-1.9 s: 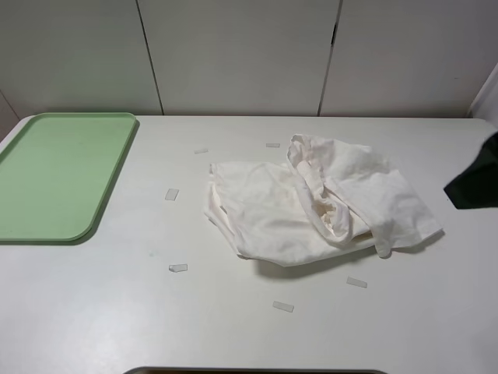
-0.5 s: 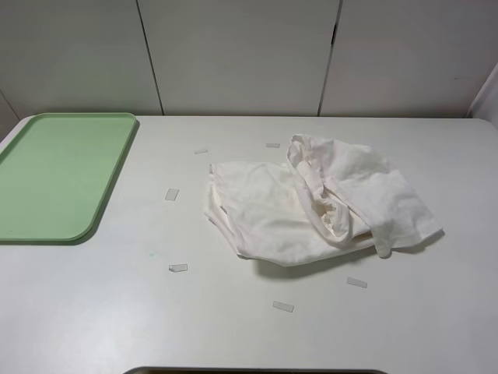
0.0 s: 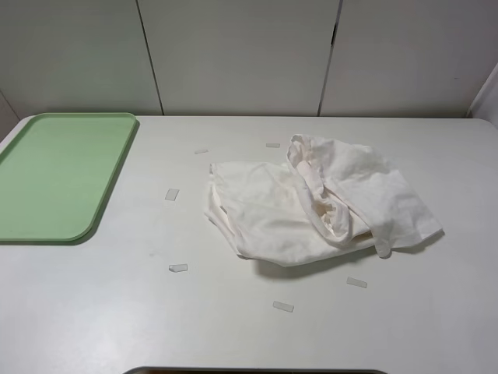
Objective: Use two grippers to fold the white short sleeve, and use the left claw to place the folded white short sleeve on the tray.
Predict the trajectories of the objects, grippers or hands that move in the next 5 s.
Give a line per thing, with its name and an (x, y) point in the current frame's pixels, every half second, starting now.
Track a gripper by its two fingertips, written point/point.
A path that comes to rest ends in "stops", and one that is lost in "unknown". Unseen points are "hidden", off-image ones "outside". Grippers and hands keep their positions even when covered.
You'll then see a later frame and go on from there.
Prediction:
left gripper: outside outside outside outside outside (92, 187)/(154, 174) (144, 209)/(203, 199) (187, 216)/(243, 206) (199, 220)/(254, 210) (219, 215)/(257, 207) (234, 212)/(244, 211)

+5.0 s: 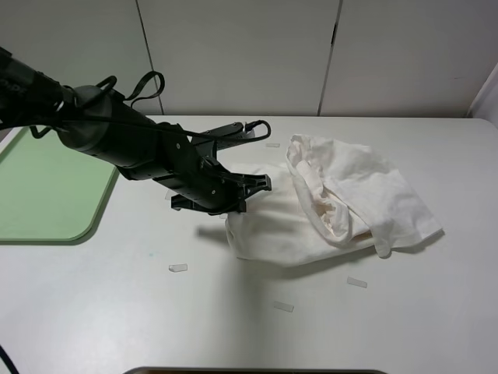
white short-sleeve shirt: (324, 203) (292, 210) (210, 220) (157, 226) (191, 249) (203, 258) (203, 252) (209, 252) (210, 252) (210, 252) (212, 256)
left gripper: (236, 212)/(243, 211) (208, 198)/(214, 198) (138, 171)/(144, 171) (107, 158)/(113, 158) (181, 198)/(186, 198) (221, 224)/(245, 227) (218, 201)/(285, 214) (224, 170)/(296, 184) (193, 161)/(256, 191) (195, 185)/(250, 218) (206, 210)/(257, 241)

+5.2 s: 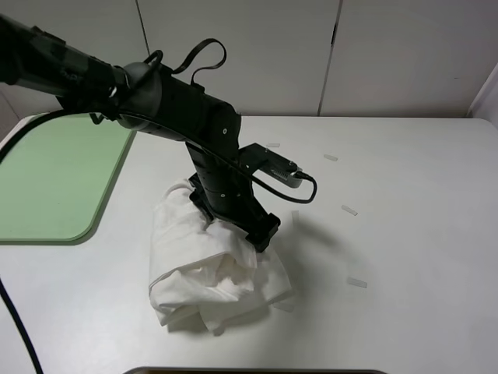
white short-sleeve shirt: (213, 259) (212, 256) (212, 259) (212, 261) (212, 261) (213, 259) (213, 259) (214, 259) (226, 254) (222, 250) (185, 234)
left gripper: (210, 222)/(260, 251) (215, 199)/(269, 231) (201, 220)/(252, 251) (188, 240)/(236, 272) (174, 230)/(227, 261) (159, 189)/(223, 218) (103, 227)/(170, 237) (113, 256)/(178, 259) (146, 259)/(204, 260) (181, 253)/(189, 253) (143, 235)/(150, 235)

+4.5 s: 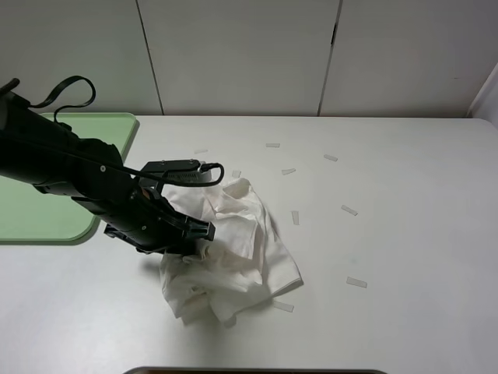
white short-sleeve shirt: (223, 251) (186, 235) (135, 212) (61, 180) (42, 169) (46, 166) (39, 165) (39, 170) stops
left gripper: (182, 254)/(191, 254) (145, 236)/(152, 236) (93, 211)/(99, 211) (19, 177)/(25, 177) (8, 170)/(14, 171) (9, 169)/(22, 172) (1, 159)/(21, 168) (0, 146)/(16, 160) (0, 135)/(13, 146) (0, 129)/(12, 139) outside

